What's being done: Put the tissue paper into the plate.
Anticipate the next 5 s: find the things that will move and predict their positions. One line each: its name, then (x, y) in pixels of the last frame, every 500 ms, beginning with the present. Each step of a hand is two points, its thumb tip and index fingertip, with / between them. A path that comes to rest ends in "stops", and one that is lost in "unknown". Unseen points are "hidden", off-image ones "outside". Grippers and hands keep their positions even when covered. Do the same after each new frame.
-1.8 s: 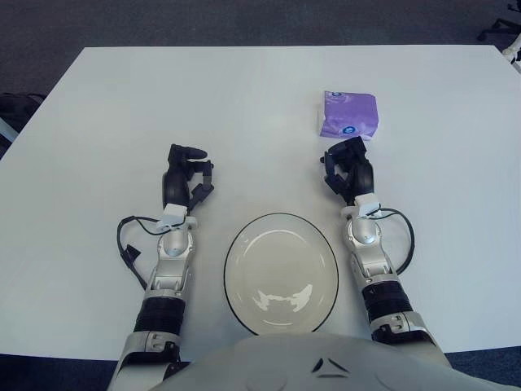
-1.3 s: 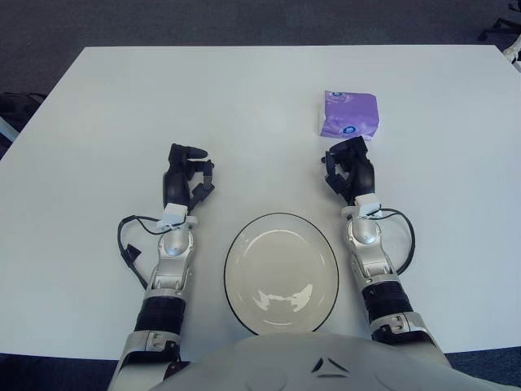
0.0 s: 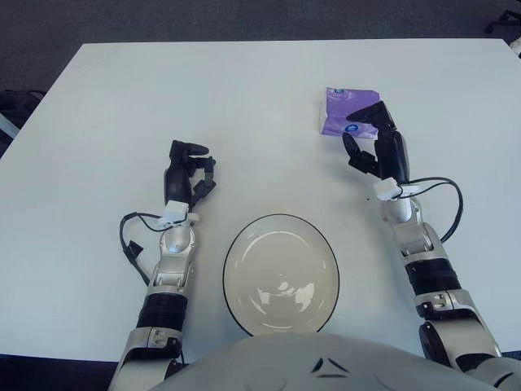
right robot hand: (345, 134)/(348, 118) (343, 121)/(348, 91) (340, 108)/(348, 64) (338, 95)/(348, 37) (336, 100)/(340, 46) (334, 105)/(332, 55) (331, 109)/(325, 62) (331, 112)/(319, 66) (333, 117)/(317, 70) (335, 122)/(319, 74) (339, 131)/(328, 85)

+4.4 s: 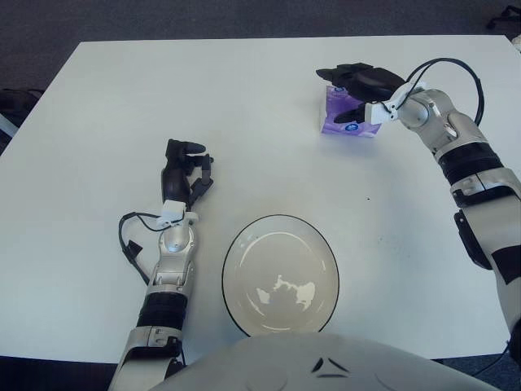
purple tissue pack: (350, 112) (350, 112) (349, 110) (347, 109) (346, 111) (345, 113) (343, 116) (341, 113) (328, 112) (314, 125) (310, 149)
right robot hand: (335, 121)/(317, 72) (339, 129)/(326, 83) (338, 131)/(329, 85) (335, 130)/(328, 84) (332, 130)/(329, 86) (329, 130)/(329, 89) (327, 130)/(330, 92) (325, 121)/(334, 88) (318, 114)/(331, 84) (314, 127)/(322, 94) (318, 158)/(310, 119)

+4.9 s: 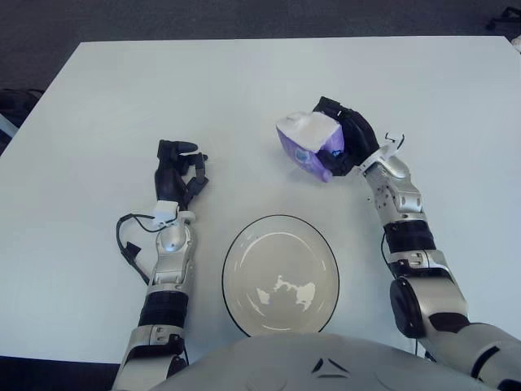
purple tissue pack: (310, 144) (311, 169) (313, 192) (316, 214) (319, 237) (311, 250) (298, 256) (290, 260) (280, 263) (269, 265) (262, 270)
black-rimmed cream plate: (281, 278) (281, 278) (279, 279) (275, 280) (272, 281) (263, 283) (252, 285) stops
right robot hand: (317, 153)/(312, 113) (322, 179)/(304, 142) (328, 203)/(301, 171) (335, 225)/(301, 201) (343, 246)/(301, 231) (337, 258)/(293, 248) (325, 262)/(281, 254) (318, 268)/(274, 257) (309, 272)/(264, 259) (299, 275)/(252, 261) (291, 280)/(244, 265)

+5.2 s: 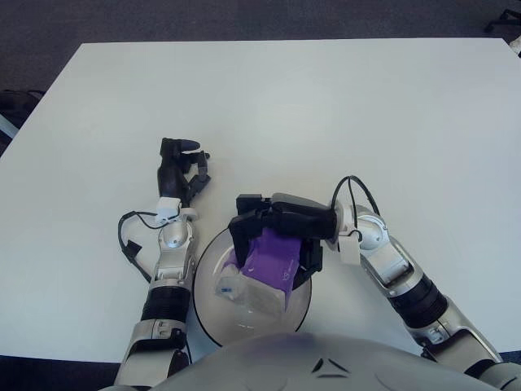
purple tissue pack: (260, 272) (256, 280) (252, 288) (250, 293) (249, 292) (250, 290) stops
right robot hand: (288, 283)/(241, 266) (281, 280)/(223, 255) (274, 276)/(205, 244) (272, 272)/(197, 234) (276, 265)/(201, 223) (286, 243)/(218, 203) (303, 197)/(252, 170) (321, 151)/(286, 137) (331, 125)/(309, 120) (329, 129)/(315, 126) (328, 133)/(320, 132)

